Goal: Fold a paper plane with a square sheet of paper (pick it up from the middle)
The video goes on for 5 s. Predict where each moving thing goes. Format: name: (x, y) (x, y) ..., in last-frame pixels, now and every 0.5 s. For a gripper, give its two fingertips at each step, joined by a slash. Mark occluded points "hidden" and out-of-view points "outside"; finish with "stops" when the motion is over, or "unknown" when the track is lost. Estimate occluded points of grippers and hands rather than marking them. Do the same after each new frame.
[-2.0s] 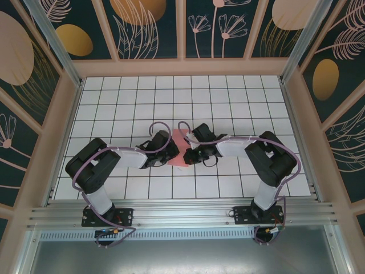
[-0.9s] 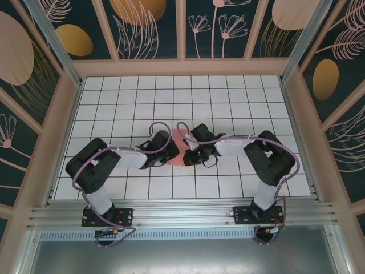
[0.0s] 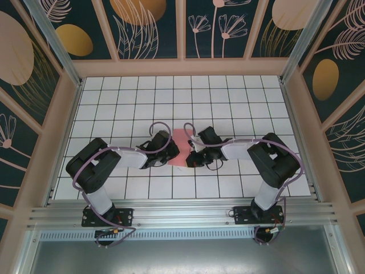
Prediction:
robot's left gripper: (177, 151)/(177, 151) (178, 151)/(178, 151) (178, 150)/(178, 150) (178, 150)/(178, 150) (179, 149)/(180, 149) (182, 156)/(182, 156) (181, 153)/(182, 152) (183, 154)/(183, 153) (179, 149)/(180, 148) (175, 145)/(176, 145) (170, 142)/(171, 142)
robot's right gripper: (187, 165)/(187, 165) (189, 166)/(189, 166) (186, 157)/(186, 157) (186, 160)/(187, 160) stops

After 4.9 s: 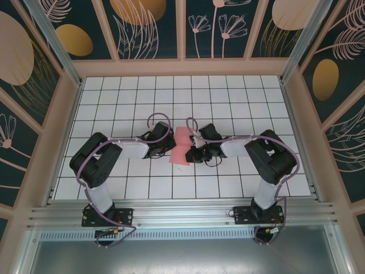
robot's left gripper: (171, 143)/(172, 142) (174, 137)/(175, 136) (180, 146)/(180, 146) (180, 148)/(181, 147) (180, 148)/(181, 148) (180, 148)/(181, 148) (180, 148)/(180, 148) (180, 148)/(180, 148) (180, 148)/(180, 148) (180, 147)/(181, 147) (181, 143)/(183, 142)
robot's right gripper: (186, 160)/(186, 160) (186, 155)/(188, 155) (191, 147)/(191, 147) (189, 149)/(189, 149) (189, 150)/(190, 151) (183, 156)/(184, 156) (184, 158)/(185, 158) (187, 162)/(187, 162) (191, 166)/(191, 166) (187, 158)/(187, 158) (187, 159)/(188, 159)

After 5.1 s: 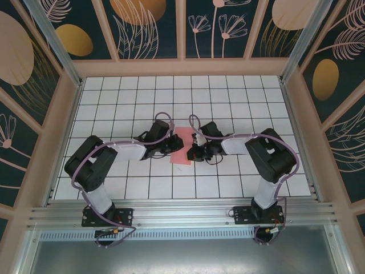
robot's left gripper: (182, 145)/(183, 145) (180, 147)/(181, 147) (178, 146)/(179, 145) (171, 140)/(173, 139) (169, 138)/(170, 137) (179, 146)/(179, 146) (178, 147)/(179, 147) (178, 147)/(179, 147) (179, 147)/(179, 147) (179, 147)/(179, 147) (174, 140)/(177, 138)
robot's right gripper: (187, 159)/(188, 159) (187, 158)/(188, 158) (187, 158)/(187, 158) (187, 157)/(187, 157) (188, 154)/(190, 155) (192, 145)/(197, 146) (190, 146)/(195, 148) (188, 144)/(194, 146) (190, 145)/(195, 148) (187, 147)/(190, 149) (195, 143)/(195, 143)

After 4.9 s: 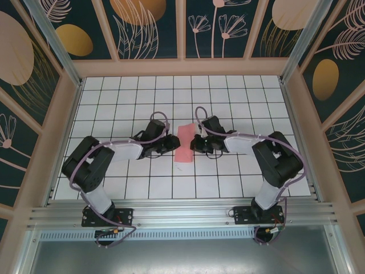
pink paper sheet: (185, 143) (195, 142) (194, 144) (190, 146) (190, 146) (190, 146) (190, 145) (192, 144) (192, 144) (190, 146) (189, 148)
robot's left gripper: (177, 145)/(179, 144) (156, 136)/(160, 134) (134, 137)/(138, 135) (147, 140)/(152, 137) (175, 141)/(179, 140) (178, 146)/(184, 144) (180, 146)/(185, 144) (180, 145)/(186, 144) (180, 145)/(185, 144) (180, 144)/(186, 144) (173, 146)/(181, 147)
robot's right gripper: (191, 147)/(192, 148) (207, 136)/(207, 136) (182, 153)/(186, 152) (182, 143)/(190, 142) (220, 130)/(228, 133) (205, 141)/(213, 145) (198, 142)/(206, 144) (195, 141)/(201, 143) (197, 140)/(203, 142) (198, 143)/(199, 143) (197, 147)/(197, 147)

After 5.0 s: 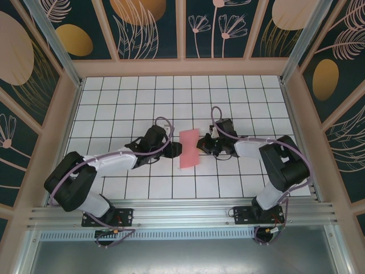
robot's left gripper: (173, 147)/(181, 148) (181, 158)/(190, 164) (186, 159)/(195, 167) (190, 158)/(192, 159) (193, 160)/(193, 160) (195, 162)/(195, 162) (194, 160)/(194, 160) (191, 156)/(191, 156) (187, 153)/(187, 153) stops
robot's right gripper: (197, 147)/(197, 147) (195, 145)/(196, 145) (195, 145)/(196, 145) (196, 145)/(196, 145) (196, 143)/(200, 146) (197, 130)/(198, 131) (194, 137)/(195, 138) stops

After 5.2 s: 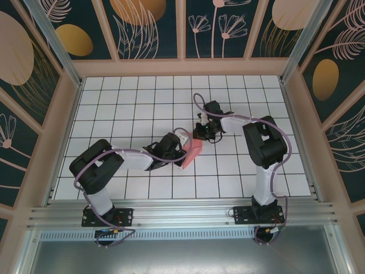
robot's right gripper: (194, 138)/(194, 138) (194, 138)/(194, 138) (194, 138)/(194, 138) (194, 138)/(194, 138) (194, 138)/(194, 138) (194, 135)/(195, 136) (195, 145)/(196, 145) (192, 151)/(193, 151) (193, 154)/(194, 154) (197, 148)/(197, 149) (198, 151)/(198, 151)

